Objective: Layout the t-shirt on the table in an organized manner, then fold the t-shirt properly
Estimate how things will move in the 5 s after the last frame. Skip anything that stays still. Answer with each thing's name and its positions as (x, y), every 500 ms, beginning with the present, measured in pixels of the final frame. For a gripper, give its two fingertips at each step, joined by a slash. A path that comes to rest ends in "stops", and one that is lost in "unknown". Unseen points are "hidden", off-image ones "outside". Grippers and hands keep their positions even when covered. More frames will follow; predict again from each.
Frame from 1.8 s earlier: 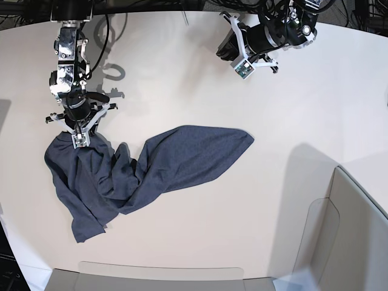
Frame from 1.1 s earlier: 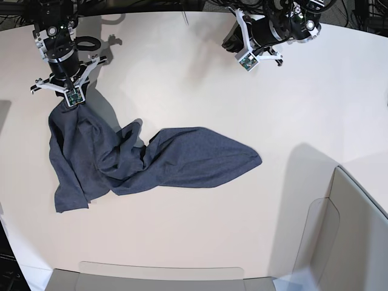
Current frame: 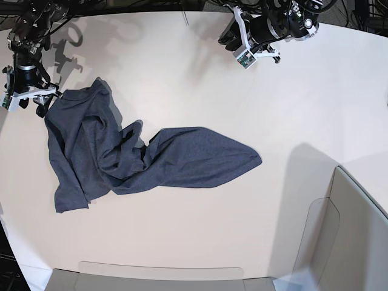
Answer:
navy blue t-shirt: (137, 152) (137, 152) (137, 152) (143, 155) (154, 160) (165, 170) (171, 178) stops
robot's left gripper: (228, 48)/(222, 43) (228, 47)/(223, 42) (228, 47)/(222, 42) (228, 48)/(223, 43) (212, 69)/(205, 63) (204, 117)/(194, 112) (207, 138)/(190, 132) (197, 165)/(178, 162) (187, 159)/(169, 156) (185, 157)/(169, 154) (184, 165)/(168, 162)
robot's right gripper: (46, 109)/(32, 101) (53, 113)/(42, 103) (69, 126)/(60, 116) (93, 121)/(92, 120) (117, 189)/(116, 189) (164, 241)/(163, 241) (163, 262)/(162, 263) (166, 267)/(165, 267) (163, 264)/(162, 264) (162, 263)/(161, 264) (160, 263)/(159, 264)

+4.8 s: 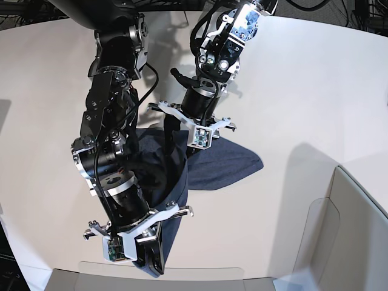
navy blue t-shirt: (171, 177) (170, 177) (168, 179) (169, 181) (186, 196) (205, 213) (194, 201) (174, 189) (152, 174) (145, 167) (146, 165)
robot's left gripper: (185, 158)/(169, 155) (183, 160)/(168, 157) (214, 168)/(213, 168) (251, 169)/(250, 169) (310, 222)/(308, 221) outside (309, 204)/(293, 200) (286, 171)/(269, 165) (235, 157)/(219, 145) (173, 153)/(168, 136) (159, 159)/(153, 141)
robot's right gripper: (161, 263)/(160, 263) (160, 264)/(159, 264) (139, 257)/(138, 257) (112, 245)/(111, 246) (156, 288)/(155, 289) outside (178, 285)/(177, 285) (116, 140)/(116, 141) (19, 125)/(19, 125) (44, 121)/(43, 120) (94, 87)/(93, 88)

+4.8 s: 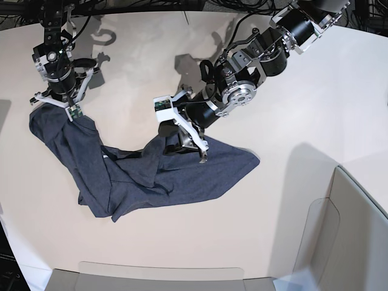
navy blue t-shirt: (145, 167) (148, 162) (160, 175) (160, 190) (150, 196) (141, 191) (148, 192) (149, 193) stops
robot's left gripper: (168, 159)/(163, 141) (150, 148)/(145, 131) (219, 179)/(208, 165) (266, 199)/(245, 192) (224, 206)/(203, 195) (202, 221)/(181, 212) (163, 184)/(145, 172) (186, 186)/(167, 179) (192, 192)/(172, 185) (175, 194)/(155, 185) (185, 200)/(166, 193)
robot's right gripper: (73, 100)/(72, 100) (107, 83)/(107, 83) (104, 188)/(103, 189) (152, 286)/(150, 287) outside outside outside outside outside outside outside

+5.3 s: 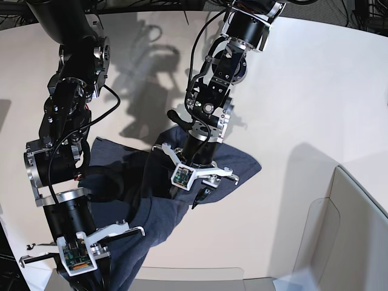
navy blue t-shirt: (153, 194) (154, 194) (154, 194) (154, 194) (156, 194) (160, 194) (167, 194) (172, 193) (171, 189) (170, 186) (170, 177)
robot's left gripper: (196, 209)/(176, 202) (199, 217)/(179, 211) (203, 219)/(182, 213) (201, 208)/(180, 202) (199, 206)/(179, 200) (198, 215)/(178, 208) (198, 211)/(178, 204) (207, 209)/(187, 203) (212, 217)/(195, 213) (204, 211)/(203, 210) (238, 192)/(238, 192)
robot's right gripper: outside outside outside outside outside outside outside outside (182, 290)/(181, 290) (183, 287)/(182, 288) (127, 237)/(126, 238)

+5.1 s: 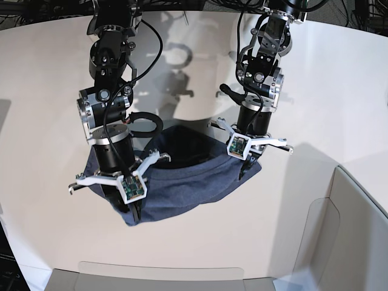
navy blue t-shirt: (170, 175) (191, 183) (232, 206) (279, 227) (272, 197) (245, 168) (203, 140) (178, 125) (167, 126) (149, 126) (146, 125)
robot's left gripper: (241, 182)/(241, 181) (278, 188)/(277, 188) (365, 240)/(364, 241) outside outside (270, 164)/(270, 164) (247, 96)/(247, 96) (179, 44)/(178, 44) (152, 92)/(152, 92) (108, 54)/(108, 54) (104, 47)/(104, 36)
robot's right gripper: (131, 215)/(130, 215) (121, 224)/(120, 224) outside outside outside (209, 127)/(208, 128) (92, 131)/(92, 131) (60, 133)/(59, 132) (54, 141)/(54, 141) (29, 154)/(28, 154) (46, 168)/(31, 169)

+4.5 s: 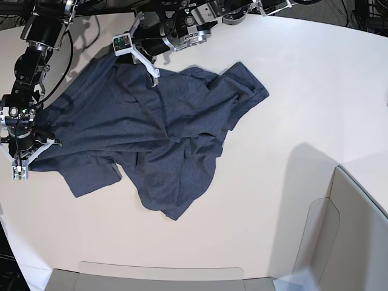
navy blue t-shirt: (150, 126) (146, 125) (143, 125) (142, 125) (139, 126) (124, 130) (122, 130) (123, 131) (136, 128) (150, 128) (157, 126)
robot's left gripper: (109, 57)/(109, 57) (104, 45)/(104, 37) (103, 68)/(100, 53) (202, 113)/(190, 104) (242, 97)/(230, 90) (253, 101)/(241, 94) (197, 103)/(197, 102) (205, 93)/(205, 92) (259, 104)/(259, 104) (293, 109)/(293, 109) (317, 99)/(317, 99)
robot's right gripper: (30, 154)/(29, 154) (47, 167)/(33, 167) (13, 176)/outside (101, 98)/(81, 99) (79, 87)/(77, 87) (55, 94)/(54, 95) (58, 94)/(57, 94) (57, 94)/(56, 94) (48, 93)/(47, 93) (46, 97)/(45, 97) (59, 98)/(58, 98)

